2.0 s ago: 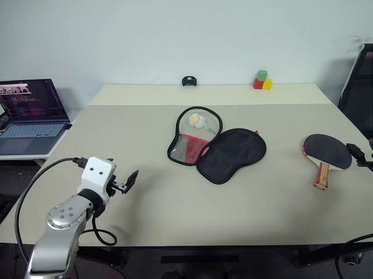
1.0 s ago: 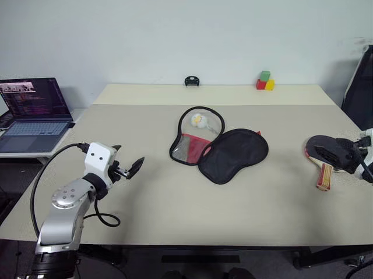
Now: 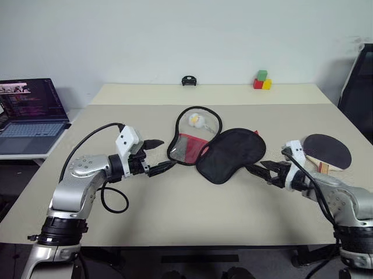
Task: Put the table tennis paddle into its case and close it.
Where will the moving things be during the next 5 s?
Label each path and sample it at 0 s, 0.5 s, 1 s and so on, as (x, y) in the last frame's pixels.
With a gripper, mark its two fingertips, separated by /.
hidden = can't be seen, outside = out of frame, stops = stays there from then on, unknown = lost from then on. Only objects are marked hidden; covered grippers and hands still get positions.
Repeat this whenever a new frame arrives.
black and red paddle case: (214, 146) (214, 146) (214, 146) (210, 151) (213, 162) (221, 156) (226, 153) (225, 149) stops
white duck zipper charm: (197, 121) (197, 121) (197, 121) (198, 121) (198, 127) (199, 128) stops
left gripper: (164, 142)/(177, 162) (167, 144)/(180, 163) (167, 146)/(178, 166) (174, 151)/(185, 173) (178, 154)/(189, 177) (181, 155)/(191, 178) (181, 153)/(191, 176) (182, 153)/(192, 176) (183, 153)/(193, 176) stops
right gripper: (244, 165)/(260, 162) (233, 163)/(243, 162) (219, 163)/(224, 162) (216, 173)/(219, 170) (231, 185)/(233, 183) (243, 173)/(245, 171) (251, 169)/(252, 167) (253, 162)/(254, 160) (256, 158)/(258, 156) (256, 159)/(258, 156) (261, 156)/(262, 154)

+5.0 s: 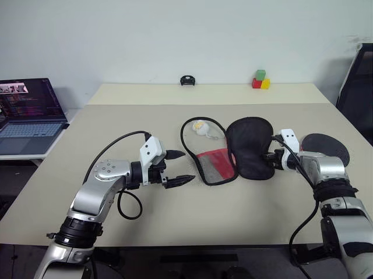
table tennis paddle: (326, 158) (326, 158) (326, 158) (326, 158) (326, 158) (323, 157) (315, 153) (313, 149) (309, 140) (285, 137) (254, 141)
left gripper: (186, 153)/(196, 176) (186, 153)/(196, 176) (186, 153)/(196, 176) (186, 154)/(195, 177) (194, 148)/(202, 171) (196, 148)/(205, 172) (197, 149)/(204, 174) (195, 150)/(203, 175) (194, 151)/(202, 175) stops
right gripper: (261, 156)/(262, 154) (261, 153)/(262, 151) (263, 153)/(265, 151) (274, 148)/(276, 146) (305, 158)/(319, 146) (305, 167)/(322, 158) (310, 167)/(321, 162) (311, 164)/(320, 160) (310, 156)/(318, 152) (285, 153)/(294, 149) (256, 156)/(265, 153)

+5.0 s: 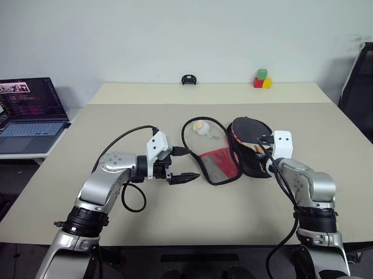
black and red paddle case: (229, 150) (229, 150) (229, 150) (229, 150) (229, 150) (230, 150) (237, 147) (256, 143) (254, 144) (252, 146) (249, 145)
left gripper: (192, 151)/(200, 175) (191, 152)/(200, 176) (189, 153)/(199, 176) (176, 149)/(188, 167) (169, 147)/(183, 161) (177, 143)/(191, 155) (202, 137)/(216, 149) (240, 113)/(257, 128) (215, 121)/(228, 139) (194, 128)/(205, 149) (192, 129)/(202, 150)
right gripper: (256, 156)/(265, 153) (253, 158)/(262, 155) (244, 153)/(259, 143) (243, 152)/(260, 140) (244, 157)/(256, 140) (246, 156)/(257, 139) (251, 154)/(264, 138) (264, 149)/(281, 135) (264, 150)/(283, 141) (263, 151)/(281, 145) (259, 151)/(271, 146)

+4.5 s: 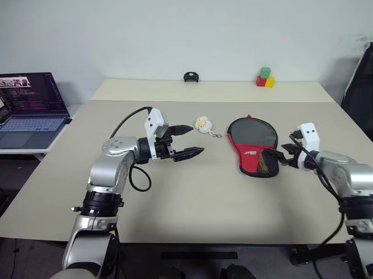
black and red paddle case: (252, 146) (249, 145) (246, 144) (243, 143) (226, 155) (214, 176) (216, 190) (216, 196) (216, 199) stops
table tennis paddle: (252, 144) (249, 143) (246, 142) (243, 141) (225, 152) (213, 172) (215, 186) (215, 192) (215, 195) stops
white duck zipper charm: (202, 124) (200, 125) (197, 125) (195, 126) (194, 126) (192, 137) (192, 144) (191, 149) stops
left gripper: (194, 128)/(205, 149) (192, 129)/(202, 150) (189, 130)/(200, 150) (186, 133)/(197, 153) (175, 161)/(183, 184) (174, 187)/(180, 213) (171, 196)/(175, 224) (170, 201)/(173, 231) (171, 199)/(174, 228) (172, 198)/(175, 226) (166, 180)/(174, 204)
right gripper: (263, 151)/(281, 145) (259, 151)/(271, 146) (254, 151)/(262, 147) (250, 151)/(254, 149) (233, 164)/(235, 162) (220, 184)/(223, 181) (222, 198)/(224, 195) (222, 205)/(224, 202) (221, 207)/(223, 204) (235, 203)/(256, 201) (232, 189)/(250, 181)

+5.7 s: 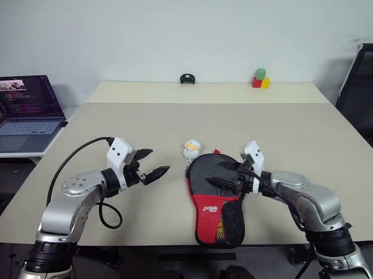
white duck zipper charm: (192, 149) (193, 149) (193, 149) (195, 149) (196, 150) (196, 150) (201, 141) hidden hidden hidden hidden
left gripper: (153, 151)/(170, 166) (163, 148)/(179, 162) (178, 144)/(192, 157) (190, 144)/(201, 154) (191, 145)/(200, 154) (193, 147)/(200, 153) (198, 139)/(204, 145) (211, 134)/(216, 139) (228, 134)/(232, 139) (244, 134)/(248, 139) (231, 140)/(237, 147)
right gripper: (205, 179)/(218, 163) (203, 187)/(214, 169) (203, 187)/(216, 170) (203, 187)/(217, 171) (205, 186)/(218, 170) (206, 185)/(220, 169) (204, 185)/(218, 169) (201, 186)/(216, 170) (200, 189)/(214, 173) (199, 192)/(212, 176) (197, 192)/(211, 176)

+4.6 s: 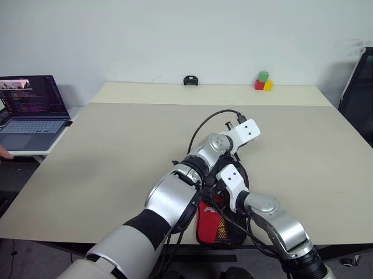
white duck zipper charm: hidden (234, 147) (235, 147) (237, 148) (237, 148) (237, 148) (236, 148) (235, 148) (236, 146) (239, 147) (252, 154)
left gripper: (245, 137)/(249, 142) (227, 140)/(234, 149) (198, 129)/(207, 137) (192, 143)/(200, 158) (206, 156)/(214, 175) (210, 162)/(218, 182) (214, 168)/(222, 188) (218, 173)/(225, 194) stops
right gripper: (199, 192)/(212, 176) (197, 192)/(210, 176) (196, 191)/(212, 175) (215, 191)/(230, 176) (234, 175)/(248, 160) (231, 163)/(245, 150) (228, 152)/(242, 139) (226, 146)/(237, 135) (227, 147)/(234, 139) (230, 149)/(235, 142) (241, 156)/(247, 149)

